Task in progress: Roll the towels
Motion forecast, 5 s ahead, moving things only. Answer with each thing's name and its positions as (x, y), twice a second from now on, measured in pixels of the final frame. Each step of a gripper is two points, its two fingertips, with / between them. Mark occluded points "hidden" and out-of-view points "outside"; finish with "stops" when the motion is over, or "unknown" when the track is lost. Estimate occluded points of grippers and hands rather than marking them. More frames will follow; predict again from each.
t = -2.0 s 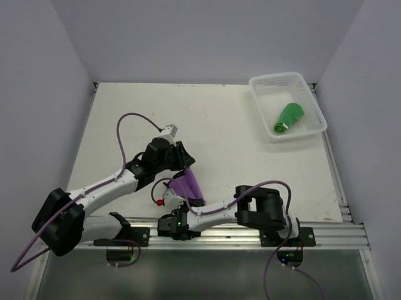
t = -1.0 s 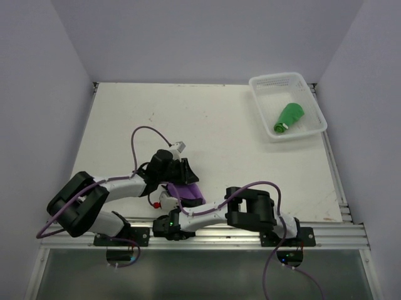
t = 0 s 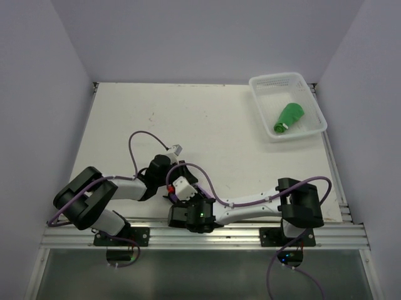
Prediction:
robot's left gripper: (193, 180)/(197, 180) (193, 180)/(197, 180) (193, 180)/(196, 180) (192, 181)/(196, 181) (196, 167)/(200, 166) (196, 164)/(200, 164) (192, 172)/(196, 172) (193, 183)/(197, 183) stops
robot's right gripper: (196, 202)/(203, 196) (203, 188)/(212, 185) (200, 195)/(208, 194) (203, 198)/(205, 198) (203, 199)/(205, 198) (206, 195)/(207, 194) (202, 198)/(203, 197) (201, 198)/(201, 197) (201, 199)/(202, 197) (198, 202)/(205, 196) (196, 195)/(205, 190)

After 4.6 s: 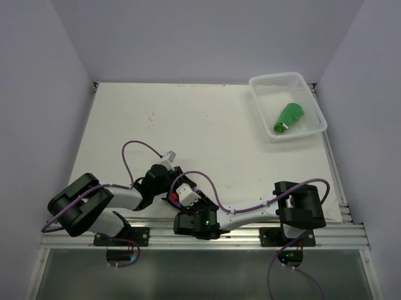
purple towel: (188, 201) (188, 202) (187, 202) (185, 201) (184, 200) (185, 196) (184, 197) (183, 201) (182, 204) stops
robot's left gripper: (192, 185)/(196, 184) (192, 185)/(196, 184) (192, 185)/(195, 184) (191, 185)/(195, 184) (190, 176)/(194, 176) (188, 173)/(193, 173) (188, 172)/(193, 172) (187, 172)/(191, 171) (184, 187)/(188, 187) stops
robot's right gripper: (198, 204)/(206, 197) (199, 190)/(208, 187) (201, 199)/(208, 198) (199, 203)/(200, 202) (199, 201)/(199, 201) (203, 194)/(204, 194) (198, 202)/(199, 202) (194, 205)/(195, 205) (194, 206)/(194, 205) (194, 205)/(197, 202) (194, 201)/(200, 197)

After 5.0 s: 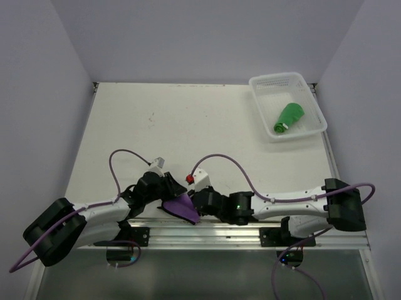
purple towel: (182, 207) (182, 207) (181, 207) (180, 208) (187, 188) (194, 179) (194, 178) (193, 180) (191, 182) (190, 184) (189, 186)
robot's left gripper: (183, 190)/(186, 189) (182, 190)/(186, 189) (182, 190)/(185, 189) (183, 189)/(187, 188) (186, 169)/(190, 168) (187, 164)/(192, 163) (193, 170)/(197, 169) (194, 174)/(197, 173) (191, 176)/(194, 175) (189, 178)/(192, 177) (188, 178)/(191, 177)
robot's right gripper: (193, 202)/(199, 197) (191, 204)/(197, 201) (192, 207)/(199, 204) (194, 209)/(194, 209) (203, 194)/(203, 194) (205, 185)/(205, 185) (202, 188)/(202, 188) (200, 189)/(201, 189) (194, 193)/(204, 188) (200, 187)/(211, 185) (195, 193)/(205, 193)

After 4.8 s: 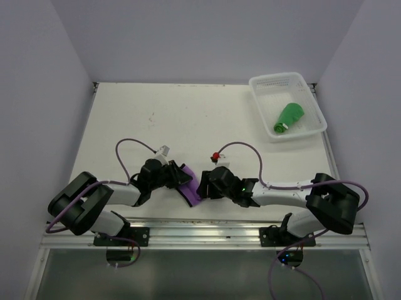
purple towel: (189, 186) (189, 186) (188, 186) (187, 186) (186, 186) (185, 186) (185, 188) (184, 191) (183, 191) (181, 193) (180, 193)
robot's left gripper: (188, 178)/(191, 177) (188, 179)/(190, 178) (184, 178)/(188, 177) (180, 178)/(184, 177) (176, 175)/(180, 174) (180, 176)/(184, 175) (181, 182)/(185, 181) (181, 185)/(184, 184) (180, 186)/(183, 185) stops
robot's right gripper: (197, 191)/(208, 190) (196, 195)/(197, 195) (198, 194)/(198, 194) (196, 196)/(196, 196) (194, 197)/(194, 197) (191, 198)/(191, 198) (191, 198)/(191, 198) (189, 202)/(193, 199) (189, 198)/(198, 194) (184, 203)/(193, 201) (182, 205)/(183, 205)

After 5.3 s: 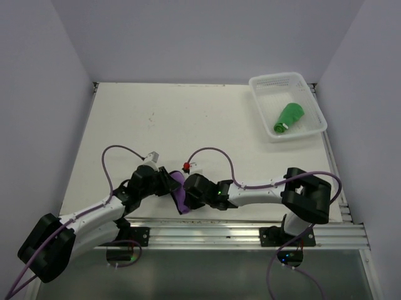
purple towel: (180, 192) (182, 192) (183, 191) (183, 192) hidden (185, 193) (186, 193) (187, 193) (190, 190) (207, 160) (242, 86)
robot's left gripper: (176, 185)/(180, 184) (178, 173)/(182, 172) (181, 174)/(186, 173) (178, 179)/(182, 178) (176, 181)/(181, 180) (176, 181)/(181, 180) (176, 181)/(180, 180) (176, 181)/(181, 180) (175, 155)/(181, 153) (162, 126)/(169, 125) (156, 131)/(163, 130)
robot's right gripper: (186, 202)/(187, 202) (190, 203)/(190, 203) (190, 203)/(191, 202) (191, 202)/(191, 202) (189, 204)/(197, 199) (182, 199)/(195, 191) (180, 199)/(193, 191) (185, 198)/(193, 194) (192, 197)/(196, 195) (204, 159)/(208, 158) (247, 90)/(252, 91)

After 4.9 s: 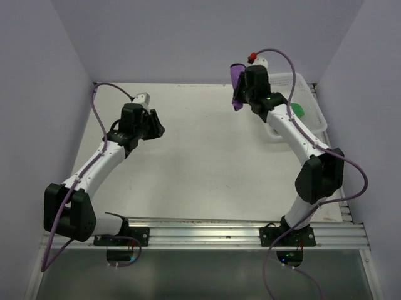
purple towel: (237, 86) (268, 85) (273, 100) (275, 105) stops
robot's left gripper: (157, 130)/(164, 129) (160, 138)/(167, 137) (162, 140)/(168, 140) (163, 142)/(170, 141) (165, 142)/(171, 142) (166, 143)/(172, 142) (165, 141)/(175, 140) (159, 133)/(172, 133) (142, 124)/(160, 125) (127, 129)/(149, 129) (127, 130)/(150, 130)
robot's right gripper: (235, 93)/(239, 93) (266, 86)/(270, 87) (272, 100)/(276, 101) (272, 108)/(277, 111) (270, 106)/(279, 112) (270, 103)/(281, 109) (271, 99)/(284, 106) (243, 109)/(260, 111) (240, 137)/(261, 136) (248, 142)/(270, 143) (250, 142)/(273, 144)

